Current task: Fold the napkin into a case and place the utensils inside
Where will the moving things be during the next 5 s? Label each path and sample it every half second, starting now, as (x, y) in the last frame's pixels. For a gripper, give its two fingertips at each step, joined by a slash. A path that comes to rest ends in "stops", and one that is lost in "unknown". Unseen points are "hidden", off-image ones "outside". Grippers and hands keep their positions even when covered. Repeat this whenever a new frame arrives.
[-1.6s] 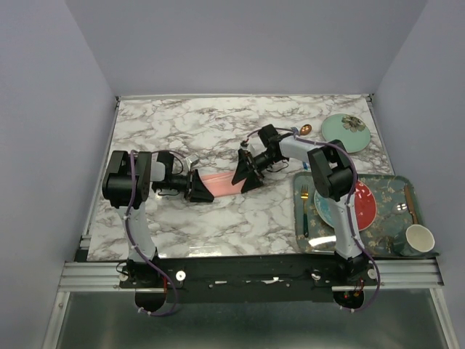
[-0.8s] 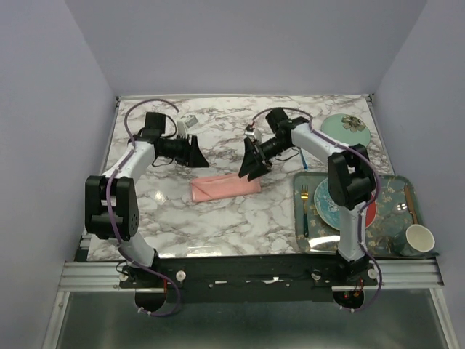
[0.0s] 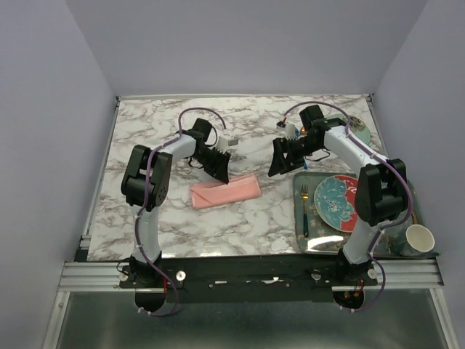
pink cloth napkin: (225, 191) (224, 197) (224, 202) stops
robot's left gripper: (225, 180)/(228, 182) (220, 173)/(226, 181) (203, 118)/(220, 133) (196, 143)/(213, 155) (224, 170)/(229, 186) (245, 185)/(246, 197) (250, 189)/(251, 199) (249, 186)/(251, 199) (249, 190)/(250, 195) stops
robot's right gripper: (269, 174)/(280, 173) (272, 184)/(282, 183) (257, 172)/(266, 172) (248, 191)/(256, 190) (253, 204)/(260, 203) (261, 190)/(266, 191) stops

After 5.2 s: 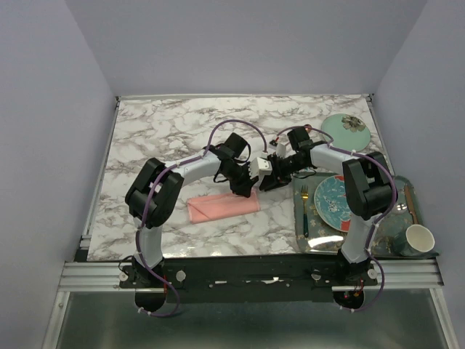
robot's left gripper: (249, 194)/(250, 197) (250, 197)/(250, 197) (247, 199)/(247, 199) (247, 200)/(247, 200) (243, 206)/(243, 206) (240, 205)/(240, 205) stops
robot's right gripper: (260, 188)/(265, 189) (259, 186)/(261, 186) (251, 189)/(252, 189) (251, 195)/(252, 195) (251, 195)/(252, 195) (250, 195)/(252, 195) (249, 192)/(251, 191) (243, 196)/(245, 193) (241, 197)/(243, 193) (243, 198)/(244, 195) (246, 193)/(246, 193)

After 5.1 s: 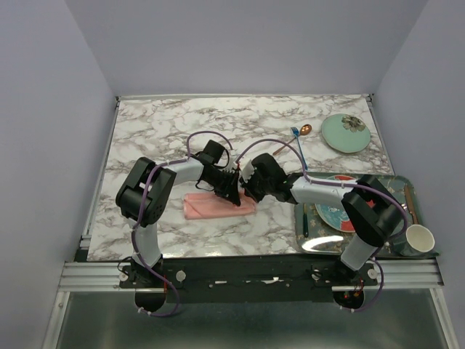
pink cloth napkin: (219, 204) (219, 202) (220, 201) (221, 200) (221, 199) (221, 198) (221, 198) (225, 197) stops
robot's left gripper: (239, 204)/(239, 204) (240, 200)/(240, 200) (241, 202)/(241, 202) (241, 200)/(241, 200) (244, 194)/(245, 195) (231, 182)/(238, 184) (235, 197)/(237, 197) (244, 197)/(246, 196) (245, 194)/(247, 194) (245, 193)/(247, 192) (237, 187)/(237, 187)

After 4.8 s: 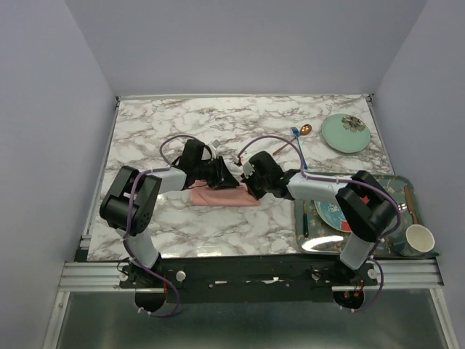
robot's left gripper: (236, 185)/(239, 184) (242, 187)/(242, 187) (248, 195)/(248, 195) (252, 190)/(252, 190) (251, 194)/(251, 194) (255, 188)/(255, 188) (255, 190)/(255, 190) (249, 183)/(252, 180) (218, 167)/(225, 169) (211, 168)/(216, 184) (221, 172)/(224, 185)
robot's right gripper: (250, 191)/(250, 191) (254, 190)/(254, 190) (255, 190)/(255, 190) (256, 188)/(256, 188) (257, 188)/(257, 188) (257, 188)/(257, 188) (257, 187)/(257, 187) (257, 189)/(257, 189) (251, 189)/(259, 185) (250, 180)/(262, 172) (259, 175)/(273, 168)

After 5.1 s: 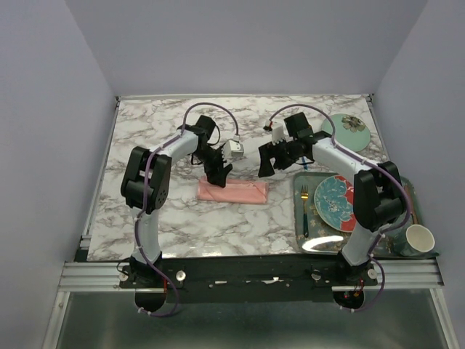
pink cloth napkin: (233, 190) (233, 190) (234, 191) (235, 192) (235, 192) (235, 192) (236, 190) (237, 179) (239, 161) (235, 161) (234, 167)
robot's left gripper: (223, 173)/(225, 186) (225, 182)/(225, 186) (227, 185)/(227, 185) (216, 152)/(219, 165) (202, 160)/(208, 172) (200, 159)/(206, 171) (197, 158)/(204, 170) (194, 157)/(202, 169) (177, 151)/(188, 160) (173, 151)/(185, 160) (170, 152)/(182, 160)
robot's right gripper: (259, 175)/(273, 168) (258, 175)/(271, 167) (256, 174)/(265, 168) (248, 180)/(254, 174) (241, 191)/(247, 183) (241, 189)/(244, 185) (243, 187)/(243, 187) (245, 179)/(245, 179) (246, 152)/(246, 152) (242, 154)/(242, 154) (239, 174)/(239, 174)

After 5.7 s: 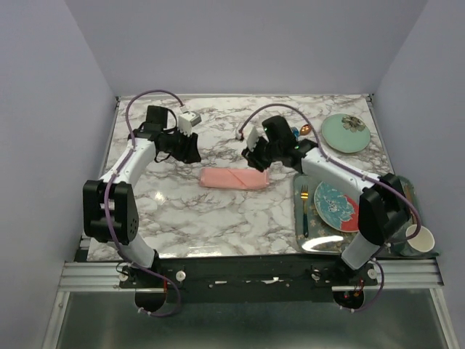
robot's left gripper: (195, 156)/(201, 159) (211, 179)/(215, 181) (204, 182)/(209, 184) (198, 190)/(202, 194) (202, 182)/(208, 185) (213, 167)/(220, 169) (212, 167)/(220, 169) (188, 130)/(200, 136) (185, 139)/(197, 144) stops
robot's right gripper: (248, 166)/(252, 157) (259, 188)/(262, 184) (257, 195)/(261, 190) (251, 170)/(259, 162) (256, 194)/(263, 186) (242, 212)/(247, 205) (248, 196)/(255, 190) (292, 129)/(302, 126) (295, 141)/(304, 139) (296, 144)/(303, 142) (297, 150)/(305, 147)

